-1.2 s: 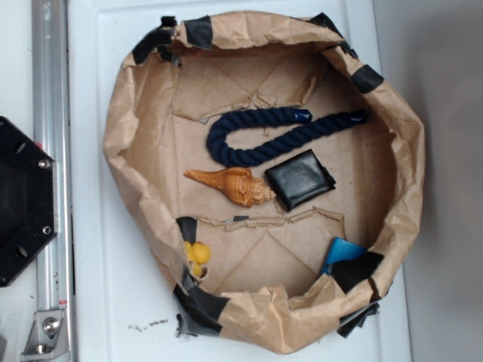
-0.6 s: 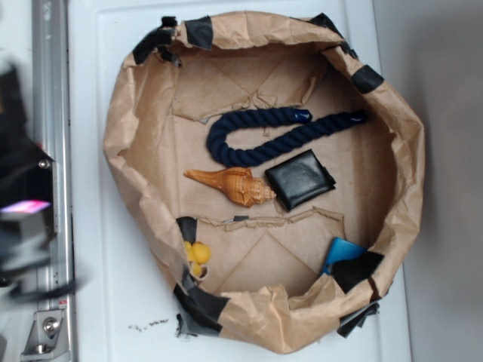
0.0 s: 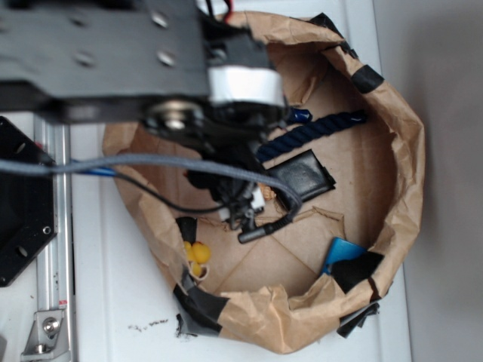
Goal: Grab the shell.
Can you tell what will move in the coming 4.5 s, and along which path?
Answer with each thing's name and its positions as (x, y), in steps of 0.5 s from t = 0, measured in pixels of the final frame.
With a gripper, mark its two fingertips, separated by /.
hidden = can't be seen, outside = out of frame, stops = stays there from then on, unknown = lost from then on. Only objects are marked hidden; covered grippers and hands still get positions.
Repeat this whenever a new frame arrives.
orange spiral shell: (234, 186) (235, 186) (236, 183) hidden (248, 189) (248, 189) hidden hidden hidden hidden
black leather wallet: (300, 179) (300, 179) (305, 179) (316, 178) hidden (316, 178) (323, 175) (336, 172) (354, 173) (354, 173)
black robot gripper: (205, 178)/(217, 124) (227, 203)/(234, 150) (236, 204)/(241, 155) (248, 208)/(251, 157) (261, 214)/(267, 155) (239, 205)/(260, 153) (235, 208)/(263, 163) (245, 214)/(273, 173) (251, 213)/(275, 175) (238, 208)/(257, 173)

